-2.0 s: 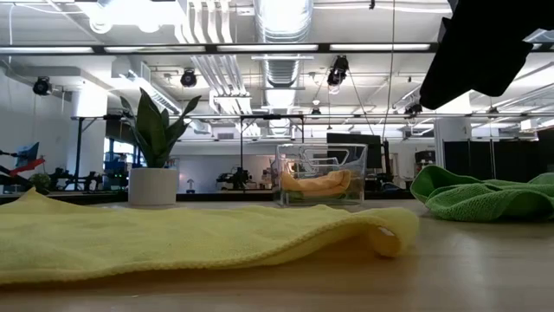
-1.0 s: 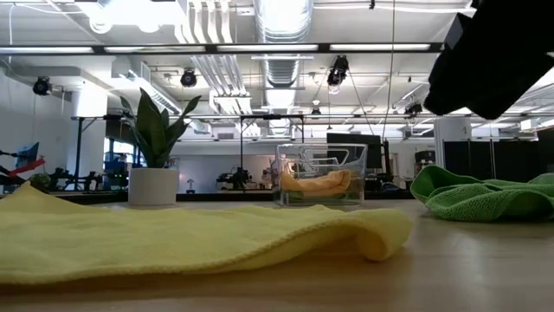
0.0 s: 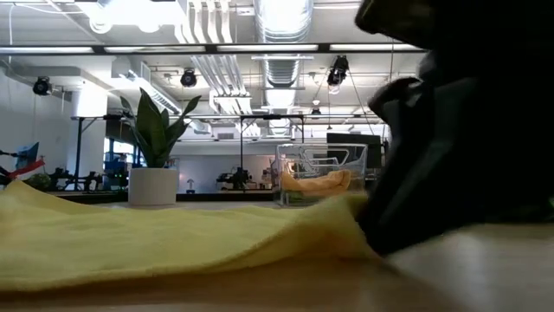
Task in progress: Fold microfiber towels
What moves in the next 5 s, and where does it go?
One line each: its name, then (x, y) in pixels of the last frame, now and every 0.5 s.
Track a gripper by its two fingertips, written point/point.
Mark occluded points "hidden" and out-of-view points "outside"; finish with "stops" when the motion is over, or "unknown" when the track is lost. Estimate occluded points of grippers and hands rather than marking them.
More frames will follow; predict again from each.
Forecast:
yellow microfiber towel: (177, 237) (175, 236) (184, 218) (215, 174) (247, 130) (245, 159) (243, 188) (242, 211) (242, 215) (235, 216) (227, 216)
robot's left gripper: outside outside outside outside outside (24, 139)/(24, 139) (70, 159)/(70, 159) (74, 168)/(71, 169) (100, 128)/(93, 111) (63, 214)/(53, 211) (41, 234)/(27, 233)
robot's right gripper: (365, 247)/(355, 233) (368, 229)/(353, 211) (371, 253)/(369, 252) (518, 163)/(517, 163) (471, 57)/(471, 57) (431, 140)/(431, 140) (410, 171)/(410, 171) (403, 174)/(403, 176) (390, 138)/(387, 147) (397, 220)/(395, 221) (384, 215)/(384, 215)

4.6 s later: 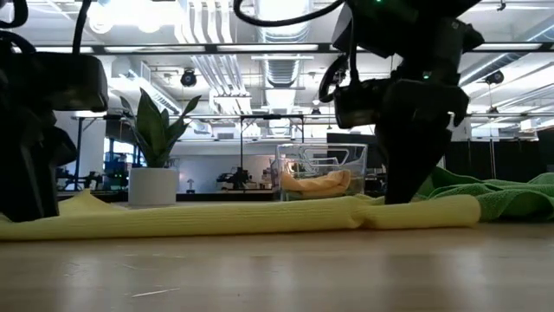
yellow microfiber towel: (234, 216) (225, 216) (217, 216) (211, 217) (210, 216) (210, 215) (210, 215) (210, 216) (212, 216) (223, 217) (241, 210)
robot's left gripper: (52, 226)/(39, 223) (40, 236)/(25, 235) (28, 235)/(11, 234) (30, 235)/(14, 234) (41, 222)/(27, 220) (69, 120)/(66, 117) outside (15, 261)/outside (5, 261)/outside outside outside
robot's right gripper: (390, 220)/(389, 221) (384, 214)/(384, 214) (338, 166)/(340, 169) (340, 202)/(342, 204) (340, 177)/(343, 179) (352, 111)/(350, 117) (384, 147)/(370, 153) (421, 203)/(395, 196) (412, 216)/(394, 209) (419, 226)/(412, 224) outside

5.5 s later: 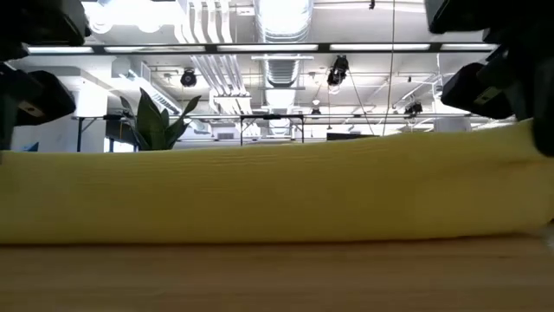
yellow microfiber towel: (273, 191) (249, 194) (233, 186) (221, 182) (229, 186) (239, 179) (245, 166) (261, 178) (282, 192) (304, 206) (308, 206)
robot's left gripper: outside (55, 157)/(55, 157) (78, 157)/(78, 157) (101, 144)/(101, 144) (100, 143)/(100, 143) outside (79, 81)/(79, 81) (100, 139)/(100, 139) (107, 168)/(107, 168) (118, 144)/(118, 144) (120, 134)/(120, 134)
robot's right gripper: (549, 159)/(548, 159) (499, 187)/(499, 187) (424, 184)/(424, 184) (380, 171)/(380, 171) (375, 166)/(375, 166) (541, 124)/(541, 124) (429, 80)/(429, 81) (452, 144)/(452, 144) (457, 173)/(457, 173) (477, 200)/(483, 206) (456, 148)/(467, 169)

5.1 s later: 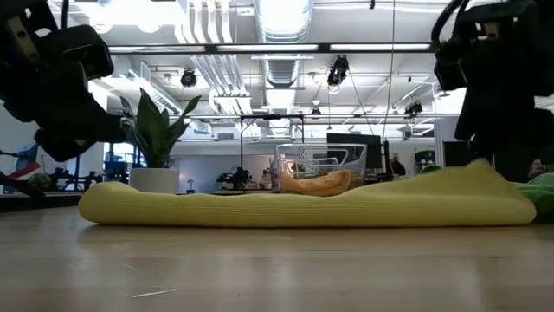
yellow microfiber towel: (308, 206) (307, 208) (304, 208) (297, 209) (297, 209) (297, 209) (297, 209) (297, 209) (296, 209) (295, 209) (288, 207)
robot's left gripper: (124, 138)/(124, 138) (142, 212)/(142, 212) (128, 206)/(128, 206) (101, 146)/(101, 146) (69, 205)/(73, 196) (72, 230)/(94, 194) (36, 225)/(50, 178) outside outside outside/(4, 149) (72, 191)/(82, 142)
robot's right gripper: (459, 144)/(469, 163) (396, 78)/(404, 105) (327, 106)/(338, 130) (200, 89)/(221, 113) (194, 76)/(210, 95) (184, 109)/(193, 119) (127, 132)/(151, 150) (120, 148)/(144, 166) (142, 201)/(162, 211) (154, 220)/(158, 222) (147, 196)/(147, 196)

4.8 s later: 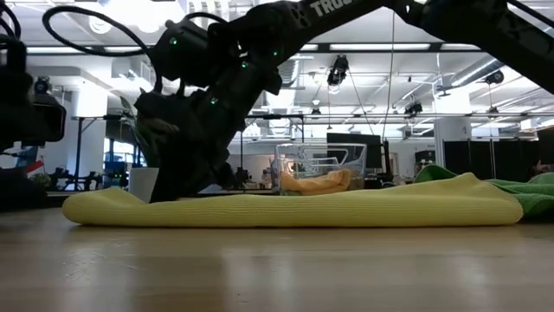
yellow microfiber towel: (295, 209) (277, 204) (278, 197) (289, 204) (294, 210) (278, 214) (261, 218) (249, 215) (252, 194) (296, 186) (286, 192)
robot's left gripper: (40, 202)/(46, 148) (73, 200)/(83, 153) (77, 206)/(81, 163) (87, 194)/(91, 146) (87, 185)/(91, 134) (88, 183)/(92, 130) (89, 182)/(95, 129) (87, 168)/(91, 111) (74, 192)/(77, 135) (93, 168)/(97, 108) (100, 146)/(104, 79)
robot's right gripper: (153, 213)/(153, 213) (142, 178)/(142, 178) (155, 147)/(155, 147) (163, 178)/(163, 178) (164, 187)/(170, 193) (165, 209)/(181, 221) (134, 287)/(148, 291) (136, 220)/(136, 220) (142, 152)/(142, 152) (214, 115)/(214, 115) (203, 120)/(203, 120)

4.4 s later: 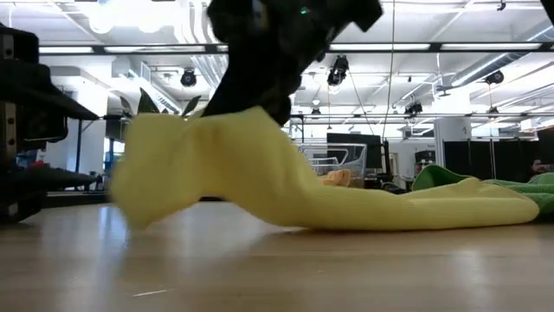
yellow microfiber towel: (299, 185) (288, 191) (277, 198) (267, 207) (267, 207) (266, 208) (262, 211) (260, 210) (260, 210) (254, 211) (230, 211)
robot's left gripper: (90, 183)/(94, 125) (99, 147)/(103, 81) (87, 111)/(87, 33) (64, 67)/outside (64, 60)/outside (128, 145)/(142, 107) (88, 226)/(110, 199) (134, 141)/(144, 107) (175, 173)/(180, 148) (145, 222)/(146, 199) (162, 188)/(163, 170)
robot's right gripper: (202, 127)/(202, 127) (216, 116)/(216, 116) (172, 138)/(172, 138) (156, 105)/(166, 117) (273, 134)/(281, 151) (243, 146)/(253, 156) (273, 216)/(281, 221) (271, 76)/(280, 95) (326, 26)/(343, 63) (290, 35)/(308, 73) (309, 20)/(329, 46)

